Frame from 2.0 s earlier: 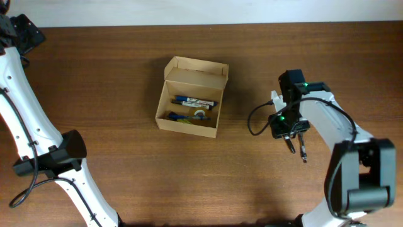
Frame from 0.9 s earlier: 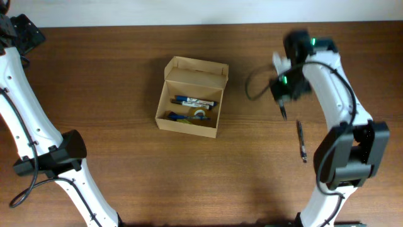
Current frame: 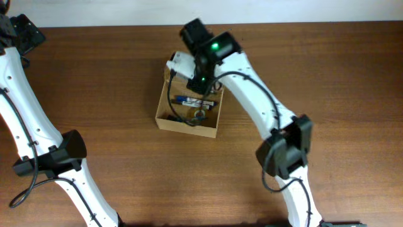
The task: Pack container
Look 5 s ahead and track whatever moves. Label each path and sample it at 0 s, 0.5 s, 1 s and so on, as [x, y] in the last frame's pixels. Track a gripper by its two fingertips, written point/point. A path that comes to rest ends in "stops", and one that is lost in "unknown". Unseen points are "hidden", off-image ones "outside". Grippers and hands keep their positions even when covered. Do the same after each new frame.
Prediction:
grey marker with black cap: [199, 88] [191, 102] hidden [188, 106] stops
black pen: hidden [302, 141] [302, 141] hidden [302, 141] [302, 141] [302, 141] [299, 135] [292, 102] hidden [195, 96]
robot's right gripper: [197, 83]/[197, 83] [192, 107]/[192, 107] [194, 122]/[197, 111] [231, 63]/[247, 47] [333, 64]/[354, 66] [299, 125]/[312, 127] [295, 136]/[308, 137] [302, 141]/[302, 141] [292, 104]/[292, 104] [206, 78]/[206, 78] [191, 99]/[191, 99]

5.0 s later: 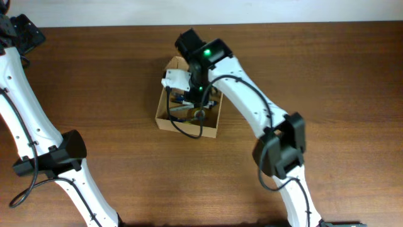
black pen: [195, 96] [190, 105] [186, 110] [186, 110] [186, 110] [185, 110] stops
cardboard box with lid: [192, 98] [192, 98] [192, 98] [192, 98] [192, 98] [191, 98] [187, 97] [187, 96] [187, 95] [187, 90] [188, 84]
robot's left gripper: outside/[29, 39] outside/[29, 39] outside/[29, 39] [26, 48]/[42, 36] [92, 55]/[92, 55] [130, 63]/[130, 63] [132, 69]/[132, 69] [154, 85]/[154, 85] [160, 78]/[160, 78] [162, 66]/[162, 66] [163, 46]/[163, 46]
robot's right gripper: [191, 99]/[191, 99] [190, 116]/[192, 105] [190, 103]/[198, 89] [258, 49]/[258, 49] [254, 64]/[254, 64] [224, 79]/[224, 79] [221, 75]/[221, 75] [223, 78]/[223, 78] [218, 78]/[218, 78] [212, 67]/[212, 67] [210, 57]/[210, 57]

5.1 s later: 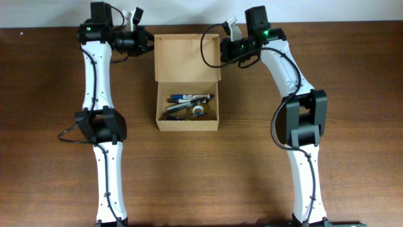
grey marker with black cap: [185, 104] [183, 104] [164, 102] [171, 109] [174, 106] hidden hidden hidden hidden hidden hidden
black pen: [183, 108] [181, 108] [159, 110] [167, 110] [173, 107] hidden hidden hidden hidden hidden hidden
cardboard box with lid: [188, 83] [185, 87] [171, 81] [173, 83] [171, 87] [172, 91] [172, 91] [172, 91] [175, 92] [177, 94] [178, 94]
robot's left gripper: [163, 43]/[163, 43] [167, 51]/[167, 51] [153, 41]/[153, 41] [149, 43]/[149, 43] [145, 40]/[145, 40] [146, 43]/[146, 43] [139, 60]/[139, 60] [139, 79]/[139, 79] [144, 83]/[144, 83] [148, 83]/[148, 83] [144, 83]/[144, 83]
robot's right gripper: [211, 57]/[211, 57] [213, 51]/[213, 51] [214, 59]/[214, 59] [215, 59]/[215, 59] [209, 57]/[209, 57] [208, 71]/[208, 71] [194, 93]/[194, 93] [199, 88]/[199, 88] [203, 97]/[203, 97] [210, 103]/[210, 103] [225, 95]/[225, 95]

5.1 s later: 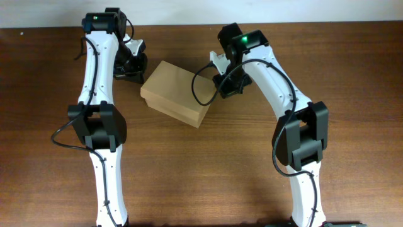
cardboard box with lid: [178, 94] [173, 92] stops
robot's left gripper: [144, 82]/[144, 82] [134, 81]/[134, 81] [132, 74]/[132, 74] [124, 47]/[124, 47] [144, 73]/[144, 73] [143, 78]/[143, 78] [147, 95]/[147, 95] [141, 68]/[141, 68] outside outside [57, 68]/[58, 69]
robot's right gripper: [223, 96]/[223, 96] [209, 84]/[210, 84] [213, 81]/[213, 81] [215, 75]/[215, 75] [200, 87]/[200, 87] [196, 97]/[196, 97] [197, 104]/[197, 104] [210, 80]/[210, 80] [254, 8]/[254, 8] [350, 12]/[350, 12] [351, 132]/[351, 132]

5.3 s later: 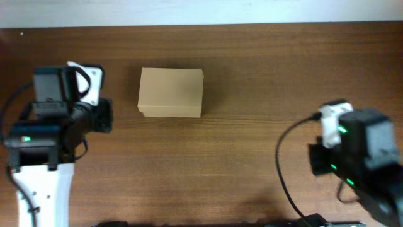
robot's left gripper: [100, 106]/[100, 106] [92, 116]/[128, 119] [91, 116]/[128, 119] [91, 116]/[128, 119] [91, 116]/[128, 119] [92, 116]/[128, 119] [91, 116]/[128, 119] [91, 116]/[128, 119] [91, 116]/[128, 119] [91, 116]/[128, 119] [67, 127]/[113, 129]
robot's right gripper: [318, 139]/[318, 139] [288, 133]/[316, 126] [284, 134]/[321, 125] [284, 135]/[322, 126] [324, 141]/[372, 141] [308, 151]/[348, 152] [290, 156]/[324, 157] [284, 162]/[315, 162] stops

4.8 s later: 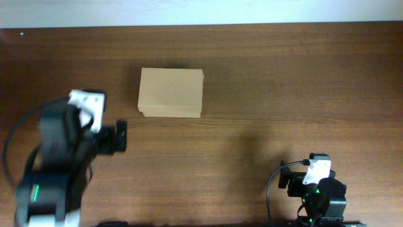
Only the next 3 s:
robot's left gripper: [82, 120]/[122, 122] [70, 125]/[115, 126] [102, 132]/[139, 136] [112, 139]/[146, 144] stops

